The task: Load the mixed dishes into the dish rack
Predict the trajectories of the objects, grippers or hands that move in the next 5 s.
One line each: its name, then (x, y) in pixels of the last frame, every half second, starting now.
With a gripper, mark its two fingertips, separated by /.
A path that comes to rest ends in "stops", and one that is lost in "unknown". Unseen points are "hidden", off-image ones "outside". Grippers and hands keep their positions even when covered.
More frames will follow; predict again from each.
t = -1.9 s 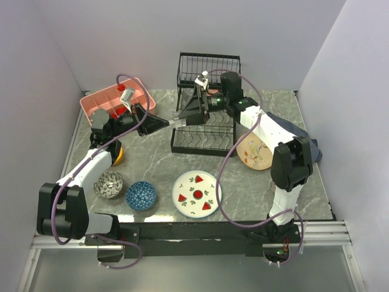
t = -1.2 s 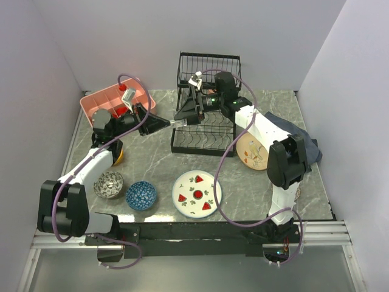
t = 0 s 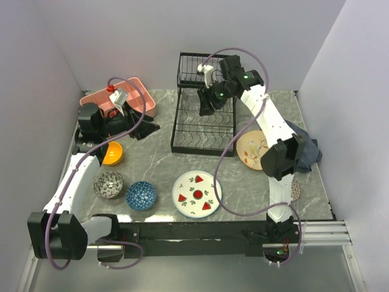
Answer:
robot's left gripper: (153, 119)/(159, 126) (144, 120)/(152, 126) (143, 119)/(150, 124) (142, 119)/(149, 124) (142, 119)/(149, 124) (143, 122)/(150, 127) (144, 124)/(151, 129) (145, 130)/(151, 134) (145, 132)/(152, 135) (143, 129)/(151, 133) (137, 125)/(146, 131)
robot's right gripper: (200, 115)/(207, 109) (215, 128)/(217, 117) (215, 121)/(215, 110) (212, 115)/(211, 104) (211, 114)/(209, 99) (207, 121)/(206, 106) (207, 113)/(207, 113) (211, 113)/(211, 113) (207, 106)/(207, 106) (211, 113)/(213, 103) (201, 141)/(200, 130)

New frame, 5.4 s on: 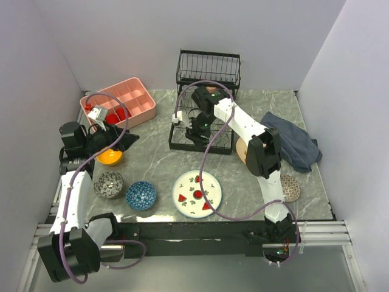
black wire dish rack: (205, 102) (205, 102) (205, 104) (204, 108) (203, 110) stops
yellow bowl: (111, 153) (111, 153) (111, 153) (111, 153) (111, 153) (111, 153) (109, 153) (108, 153) (109, 154) (114, 146) (172, 139)
pink mug: (210, 93) (210, 93) (209, 95) (208, 98) stops
robot's left gripper: (128, 131)/(138, 136) (125, 131)/(135, 135) (127, 134)/(136, 139) (131, 149)/(140, 158) (129, 152)/(139, 166) (115, 146)/(125, 149) (115, 152)/(123, 154) (117, 155)/(120, 155) (119, 158)/(121, 158) (124, 146)/(124, 146) (173, 143)/(173, 143)
robot's right gripper: (197, 149)/(196, 140) (195, 151)/(195, 147) (197, 151)/(197, 151) (194, 158)/(194, 158) (193, 155)/(196, 142) (199, 147)/(205, 133) (205, 148)/(212, 136) (206, 145)/(213, 132) (206, 144)/(213, 131) (215, 140)/(223, 128) (245, 119)/(262, 111)

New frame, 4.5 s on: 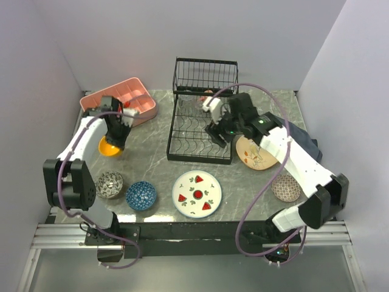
small clear glass: (200, 106) (200, 106) (200, 106) (200, 106) (200, 106) (200, 106) (200, 106) (200, 106) (200, 107) (199, 110) (203, 115)
black wire dish rack: (203, 111) (203, 111) (203, 111) (203, 111) (203, 111) (203, 111) (203, 111) (203, 111) (203, 113) (203, 116) (207, 121)
yellow bowl: (111, 146) (169, 139) (215, 137) (224, 136) (226, 138) (225, 140) (224, 142) (223, 143) (224, 145) (225, 148) (232, 152)
brown lattice-patterned bowl: (286, 188) (286, 188) (286, 188) (286, 188) (286, 188) (286, 188) (286, 188) (286, 188) (286, 188) (286, 188) (274, 183)
pink mug: (207, 100) (207, 100) (207, 100) (207, 100) (207, 100) (207, 100) (207, 100) (207, 100) (206, 102) (206, 104) (207, 108)
large clear glass: (187, 100) (187, 100) (187, 100) (187, 100) (187, 100) (187, 100) (187, 100) (187, 100) (186, 102) (185, 104) (186, 110)
robot's left gripper: (123, 149)/(123, 149) (170, 142)/(170, 142) (212, 140)/(212, 140) (221, 135)/(221, 135) (223, 137)/(223, 137) (220, 137)/(220, 137) (219, 144)/(220, 142) (208, 136)/(215, 133) (190, 145)/(200, 148) (187, 147)/(198, 150) (189, 152)/(199, 160)
robot's right gripper: (213, 141)/(221, 128) (242, 122)/(260, 113) (262, 118)/(281, 114) (262, 120)/(282, 117) (261, 123)/(280, 120) (260, 122)/(280, 118) (254, 120)/(273, 116) (259, 146)/(276, 137) (265, 192)/(279, 182) (267, 198)/(277, 191) (267, 192)/(268, 192)

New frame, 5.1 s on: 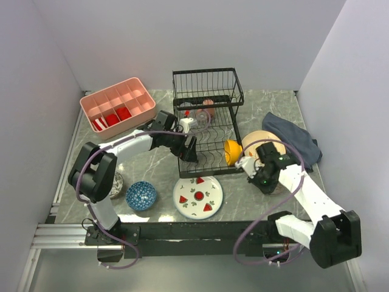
brown lattice-patterned bowl: (272, 182) (265, 181) (265, 181) (261, 181) (246, 183) (244, 185) (244, 185) (244, 185) hidden hidden hidden
large clear glass: (186, 111) (187, 109) (188, 104) stops
robot's left gripper: (188, 153)/(198, 161) (187, 145)/(196, 154) (185, 137)/(193, 148) (190, 138)/(197, 150) (198, 126)/(203, 143) (195, 135)/(199, 154) (219, 170)/(218, 189) (238, 185)/(237, 197) (241, 195)/(241, 204) (245, 200)/(245, 201) (236, 175)/(236, 175)
robot's right gripper: (264, 193)/(264, 192) (257, 194)/(258, 193) (257, 194)/(257, 194) (256, 194)/(256, 193) (244, 198)/(244, 198) (246, 203)/(246, 181) (266, 170)/(286, 157) (284, 146)/(309, 144) (283, 149)/(307, 147) (282, 150)/(306, 148) (284, 145)/(308, 143)

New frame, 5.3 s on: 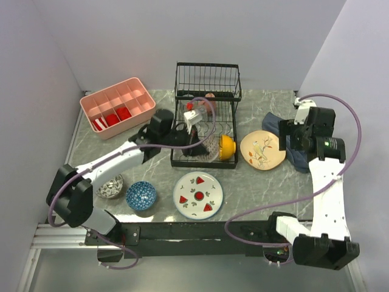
brown lattice-patterned bowl: (208, 149) (209, 134) (208, 136) (212, 136) (212, 141) (211, 147) stops
robot's left gripper: (210, 152)/(210, 152) (206, 133)/(206, 133) (204, 130)/(204, 130) (209, 128)/(209, 128) (210, 132)/(210, 131) (207, 137)/(207, 136) (203, 138)/(206, 128) (173, 123)/(182, 116) (170, 161)/(176, 173) (152, 190)/(155, 204) (145, 199)/(148, 211)
robot's right gripper: (282, 142)/(305, 140) (284, 139)/(308, 137) (287, 144)/(311, 141) (287, 144)/(310, 141) (287, 144)/(310, 142) (286, 145)/(309, 142) (284, 145)/(307, 142) (277, 141)/(298, 136) (264, 137)/(284, 130) (265, 142)/(285, 134) (265, 141)/(285, 133)

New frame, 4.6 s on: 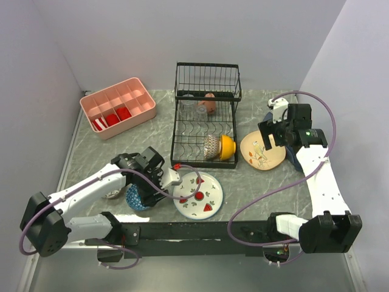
blue bowl with red-patterned exterior: (141, 196) (140, 196) (141, 190) (145, 177) (151, 144) (172, 142) (185, 144) (190, 150) (192, 145) (194, 140) (194, 131)
robot's left gripper: (150, 192)/(153, 205) (145, 199)/(148, 211) (146, 201)/(146, 203) (152, 188)/(152, 190) (161, 153)/(161, 154) (172, 145)/(172, 145) (183, 140)/(183, 140) (185, 153)/(185, 153) (189, 141)/(189, 142) (189, 135)/(189, 136) (195, 131)/(196, 131)
robot's right gripper: (265, 142)/(285, 134) (265, 140)/(285, 133) (263, 143)/(283, 136) (263, 143)/(283, 135) (265, 128)/(285, 121) (270, 133)/(290, 125) (274, 136)/(295, 128) (275, 140)/(296, 132) (274, 141)/(295, 133) (273, 145)/(293, 137) (273, 148)/(293, 140)

